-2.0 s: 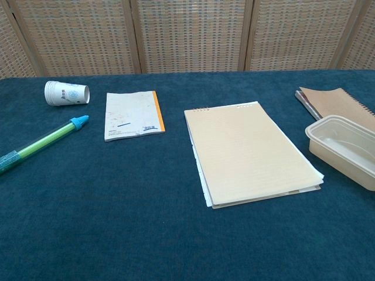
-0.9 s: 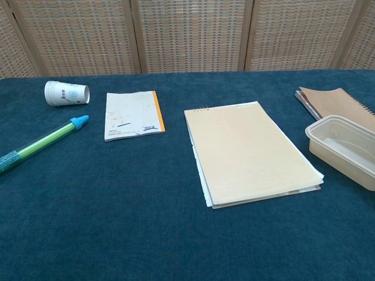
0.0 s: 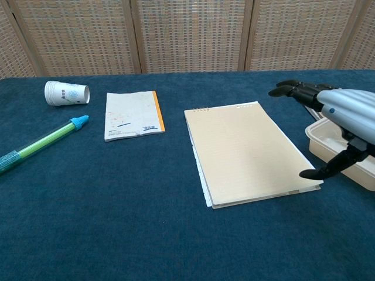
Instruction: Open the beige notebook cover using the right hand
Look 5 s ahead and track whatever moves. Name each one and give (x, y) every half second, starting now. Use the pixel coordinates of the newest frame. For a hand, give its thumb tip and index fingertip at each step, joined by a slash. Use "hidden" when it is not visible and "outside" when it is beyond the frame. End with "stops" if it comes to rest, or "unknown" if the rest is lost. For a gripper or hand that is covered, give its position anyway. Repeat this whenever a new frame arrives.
beige spiral notebook: (250, 153) (250, 153) (250, 153) (250, 153) (250, 153) (250, 153) (250, 153) (250, 153) (244, 145) stops
right robot hand: (300, 174)/(269, 94) (272, 186)/(244, 114) (271, 188)/(246, 129) (273, 190)/(247, 138) (274, 197)/(246, 148) (274, 200)/(248, 152) (273, 198)/(248, 151) (269, 196)/(247, 152) (264, 172)/(244, 140) (259, 160)/(238, 125) (250, 144)/(236, 122)

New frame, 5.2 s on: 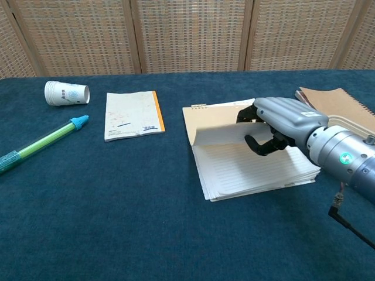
beige spiral notebook: (247, 149) (253, 165) (266, 187) (282, 203) (286, 197) (273, 167) (266, 155) (260, 158) (255, 160) (254, 162) (256, 165)
right robot hand: (246, 137)/(237, 124) (251, 142)/(241, 123) (276, 166)/(263, 144) (307, 182)/(293, 157) (312, 153)/(301, 126) (276, 67)/(272, 43) (252, 35)/(247, 13) (224, 45)/(220, 22) (213, 59)/(203, 27) (222, 76)/(203, 20) (235, 64)/(216, 3)

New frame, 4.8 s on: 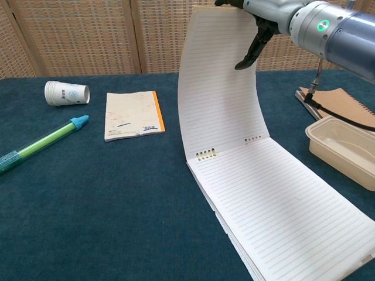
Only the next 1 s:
beige spiral notebook: (257, 160) (255, 173) (254, 179)
right robot hand: (236, 68)/(215, 4) (235, 58)/(217, 1) (293, 78)/(274, 9)

